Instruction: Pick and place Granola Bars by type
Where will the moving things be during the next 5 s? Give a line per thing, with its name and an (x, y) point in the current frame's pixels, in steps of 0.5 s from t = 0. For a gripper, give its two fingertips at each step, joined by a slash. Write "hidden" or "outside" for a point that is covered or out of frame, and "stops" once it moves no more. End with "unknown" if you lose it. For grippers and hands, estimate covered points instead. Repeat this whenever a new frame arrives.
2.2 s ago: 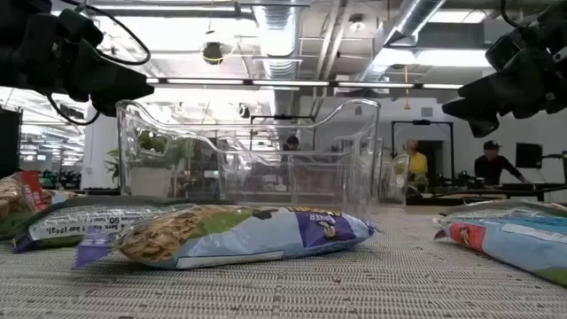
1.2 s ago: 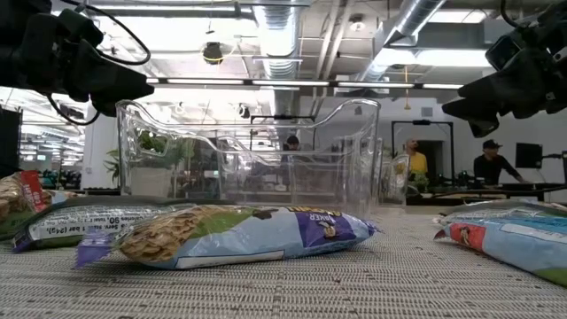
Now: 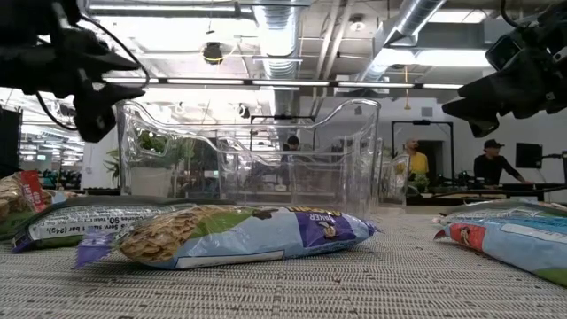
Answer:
clear plastic bin: (248, 168) (248, 168) (248, 168) (250, 168) (252, 168) (254, 167) (254, 167) (257, 167) (262, 167) stops
purple granola bar with nutrition label: (115, 223) (115, 223) (115, 223) (115, 223) (115, 223) (115, 223) (115, 223) (120, 224) (128, 224) stops
blue and purple granola bar: (232, 237) (232, 237) (232, 237) (232, 237) (232, 237) (232, 237) (232, 237) (239, 237) (249, 238) stops
robot's left gripper: (144, 92)/(139, 70) (133, 90)/(134, 70) (106, 86)/(110, 68) (30, 122)/(38, 108) (24, 158)/(47, 152) (44, 186)/(75, 180) (32, 188)/(63, 185) (26, 191)/(59, 190) (49, 173)/(78, 168) (43, 115)/(22, 103) (66, 114)/(17, 118)

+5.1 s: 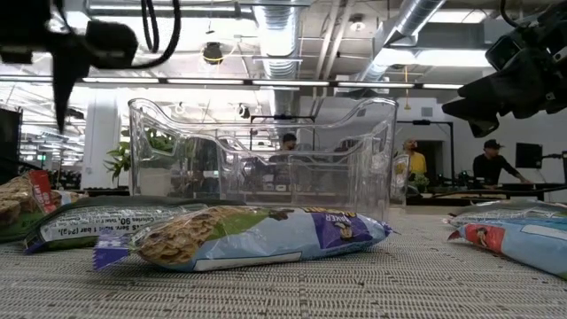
granola bar in pale wrapper: (58, 200) (58, 200) (58, 200) (58, 193) (58, 134) (91, 49) (160, 15) (247, 21) (287, 51) (316, 101) (329, 107)
robot's left gripper: (58, 135)/(6, 140) (63, 188)/(15, 199) (62, 208)/(16, 221) (44, 215)/(30, 219) (65, 153)/(54, 155) (116, 8)/(110, 3) outside (262, 13)/(264, 10) (307, 61)/(309, 60) (324, 98)/(326, 99) (328, 106)/(330, 107)

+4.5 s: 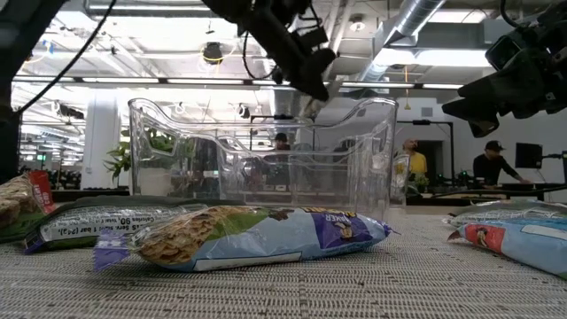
granola bar in pale wrapper: (315, 101) (329, 106) (334, 122) (335, 199) stops
robot's left gripper: (323, 98)/(325, 98) (328, 106)/(330, 107) (328, 109)/(334, 110) (327, 111)/(333, 112) (326, 59)/(331, 54) outside outside outside outside outside outside

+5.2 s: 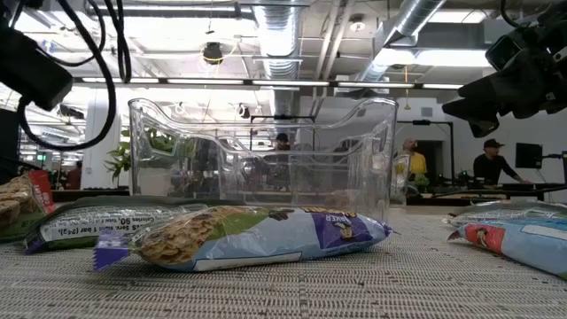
granola bar in blue wrapper: hidden hidden hidden hidden hidden (9, 66) (86, 46) (182, 21) (249, 33) (261, 78) (255, 90)
robot's left gripper: outside outside outside outside outside outside outside outside (258, 53)/(261, 41) (264, 82)/(267, 73) (261, 88)/(263, 82)

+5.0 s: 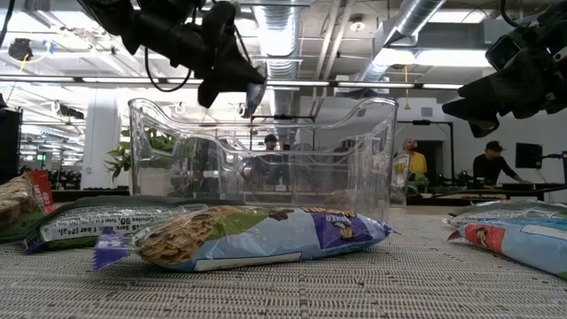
granola bar in blue wrapper: (255, 90) (252, 102) (271, 193) (276, 199) stops
robot's left gripper: (261, 88)/(263, 82) (256, 95)/(258, 93) (254, 97)/(260, 91) (259, 93)/(265, 78) (267, 9)/outside outside outside outside outside outside outside

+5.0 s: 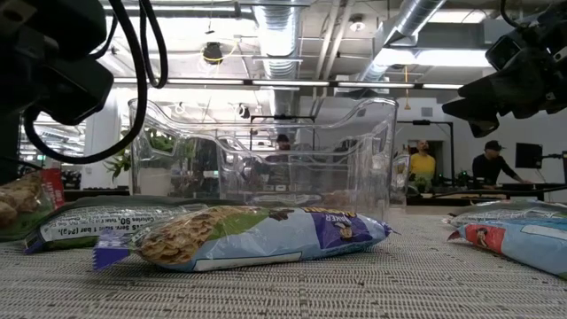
granola bar with red ends: (22, 204) (31, 183) (75, 37) hidden hidden (350, 32) (340, 97) (330, 163) (302, 197) (294, 200) (294, 200)
robot's left gripper: outside outside outside outside outside (363, 14)/(365, 5) (337, 98)/(341, 90) (328, 114)/(335, 101) (331, 109)/(343, 87) outside outside

